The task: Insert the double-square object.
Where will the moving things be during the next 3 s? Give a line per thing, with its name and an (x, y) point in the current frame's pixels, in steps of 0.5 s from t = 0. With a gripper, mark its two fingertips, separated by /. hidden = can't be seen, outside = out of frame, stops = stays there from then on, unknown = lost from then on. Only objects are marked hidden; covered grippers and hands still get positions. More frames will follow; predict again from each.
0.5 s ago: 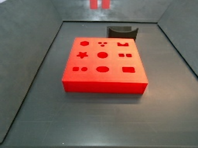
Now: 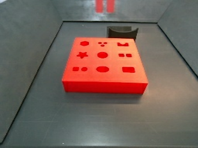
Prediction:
red double-square peg: (105, 5) (114, 13) (123, 21) (132, 28) (130, 33) (129, 38) (129, 40)
robot gripper: outside outside outside (124, 26)/(142, 25) (122, 31)/(139, 31) (121, 36)/(139, 35) (121, 38)/(138, 38)

